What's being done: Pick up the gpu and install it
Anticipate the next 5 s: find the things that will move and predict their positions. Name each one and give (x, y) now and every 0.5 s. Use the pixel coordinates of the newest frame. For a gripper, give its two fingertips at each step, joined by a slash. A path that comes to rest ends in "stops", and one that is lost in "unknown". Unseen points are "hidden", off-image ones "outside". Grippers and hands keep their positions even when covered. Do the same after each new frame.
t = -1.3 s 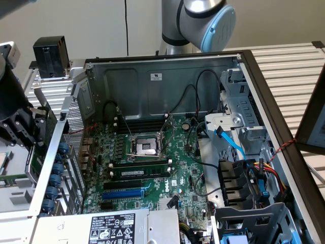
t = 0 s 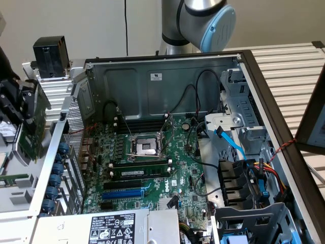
green graphics card with black cooler: (31, 125) (27, 115) (23, 106) (19, 97) (18, 88) (17, 81) (18, 76) (24, 73) (32, 71) (44, 73) (56, 76)
gripper: (21, 145)/(12, 147) (16, 135)/(7, 136) (12, 124)/(2, 126) (10, 116)/outside (8, 106)/outside (6, 97)/outside (6, 93)/outside (14, 86)/(2, 88) (27, 84)/(15, 85) (40, 83)/(28, 85) (56, 86)/(45, 88)

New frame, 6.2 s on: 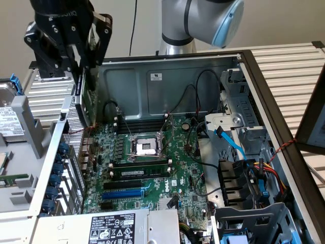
green graphics card with black cooler: (87, 86) (97, 90) (106, 93) (115, 97) (122, 98) (130, 99) (137, 100) stops
gripper: (95, 96)/(84, 97) (107, 99)/(96, 100) (118, 102)/(106, 103) (129, 105)/(118, 106) (144, 105)/(132, 106) (155, 105)/(144, 106) (156, 105)/(144, 106) (156, 105)/(144, 106) (156, 105)/(144, 106) (155, 105)/(143, 106) (153, 106)/(142, 108)

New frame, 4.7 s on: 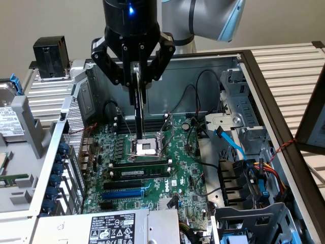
green graphics card with black cooler: (138, 101) (137, 101) (135, 101) (133, 101) (131, 102) (130, 102) (128, 102) (127, 102) (125, 103) (123, 103) (122, 104)
gripper: (154, 105)/(143, 107) (153, 106)/(142, 108) (151, 106)/(140, 109) (150, 107)/(139, 110) (149, 107)/(138, 110) (147, 107)/(137, 111) (145, 108)/(136, 112) (144, 110)/(135, 114) (143, 110)/(134, 115) stops

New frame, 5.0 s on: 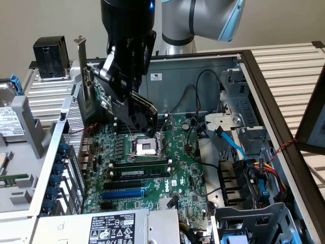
green graphics card with black cooler: (122, 104) (121, 104) (121, 105) (122, 107) (124, 108) (125, 109) (127, 110) (127, 111) (127, 113) (126, 116) (125, 118)
gripper: (141, 112)/(134, 117) (140, 112)/(134, 118) (140, 113)/(135, 119) (141, 113)/(137, 119) (150, 113)/(146, 119) (153, 113)/(151, 119) (153, 113)/(151, 120) (152, 114)/(152, 120) (152, 114)/(152, 120) (152, 117)/(151, 123) (149, 119)/(149, 126)

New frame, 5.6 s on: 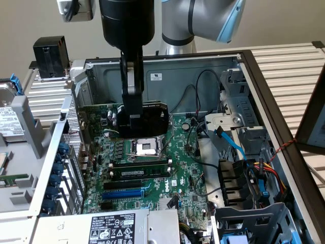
green graphics card with black cooler: (123, 121) (123, 125) (123, 129) (122, 133) (122, 137) (122, 139) (121, 141) (121, 143) (121, 146) (120, 149) (120, 151)
gripper: (147, 124)/(147, 130) (144, 130)/(144, 136) (145, 135)/(144, 141) (145, 139)/(145, 145) (146, 141)/(145, 147) (146, 143)/(145, 150) (145, 144)/(144, 151) (145, 148)/(144, 155) (144, 153)/(143, 159) (143, 157)/(142, 164) (142, 158)/(141, 165)

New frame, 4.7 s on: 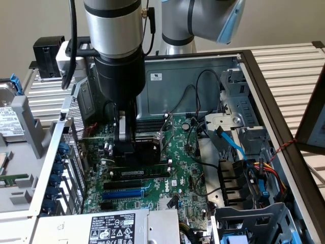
green graphics card with black cooler: (120, 150) (120, 151) (120, 151) (120, 152) (120, 152) (119, 154) (118, 155) (118, 156) (118, 157) (118, 159) (118, 161)
gripper: (143, 158)/(141, 165) (142, 158)/(141, 165) (142, 158)/(141, 165) (143, 160)/(141, 167) (143, 159)/(142, 166) (141, 160)/(141, 167) (141, 161)/(140, 168) (141, 163)/(140, 170) (141, 164)/(140, 171) (141, 165)/(140, 172) (141, 167)/(140, 174)

